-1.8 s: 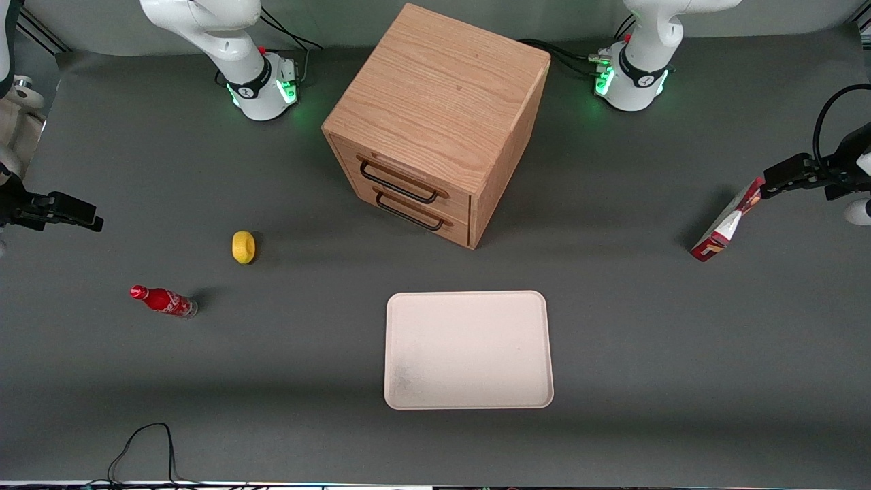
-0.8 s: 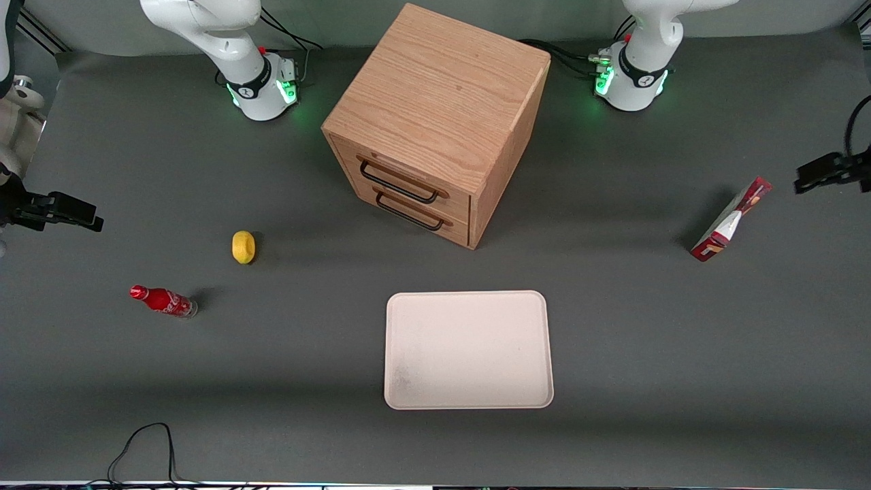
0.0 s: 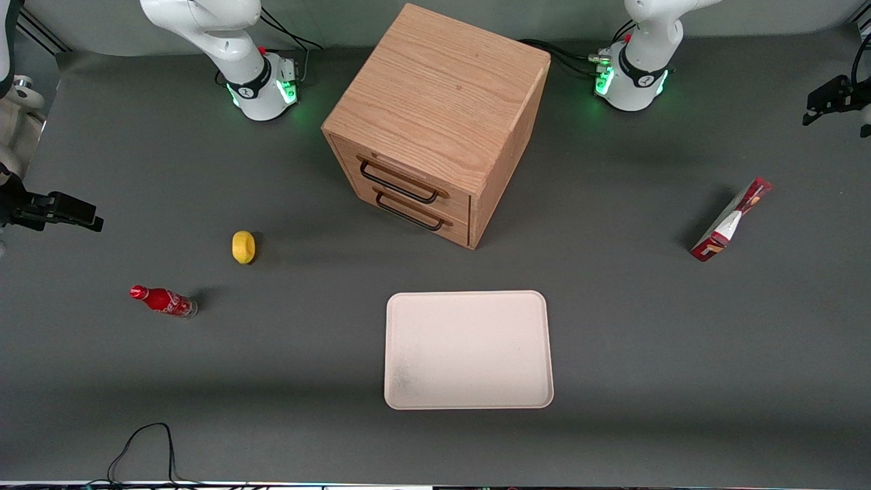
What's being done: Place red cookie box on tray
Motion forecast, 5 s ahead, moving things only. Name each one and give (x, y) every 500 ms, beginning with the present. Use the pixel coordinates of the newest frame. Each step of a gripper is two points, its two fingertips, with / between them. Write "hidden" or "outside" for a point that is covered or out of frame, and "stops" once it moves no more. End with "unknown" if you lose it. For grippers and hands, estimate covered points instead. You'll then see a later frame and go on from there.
red cookie box: (731, 219) (731, 219) (731, 219) (731, 219) (731, 219) (730, 218) (749, 212) (814, 180) (839, 170) (810, 195) (666, 238)
gripper: (806, 122)/(860, 132) (812, 110)/(855, 139) (767, 152)/(805, 177) (741, 182)/(775, 206) (725, 197)/(757, 220) (728, 210)/(741, 219) (746, 212)/(747, 212) (818, 173)/(819, 174) outside (817, 190)/(819, 191) (661, 237)/(662, 237)

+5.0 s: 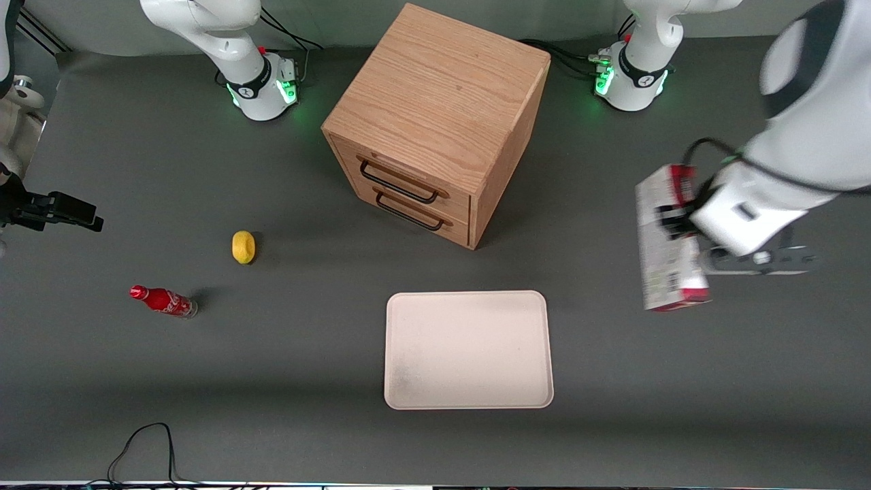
red cookie box: (672, 237) (572, 261) (541, 300) (536, 322) (536, 334) stops
gripper: (672, 234)/(674, 234) (559, 260)/(561, 260) (537, 294)/(538, 294) (536, 326)/(537, 325) (533, 334)/(534, 334) (522, 338)/(551, 335) (530, 326)/(576, 319) (559, 273)/(614, 261) (617, 253)/(673, 244) (723, 219)/(781, 216) (759, 221)/(818, 217)

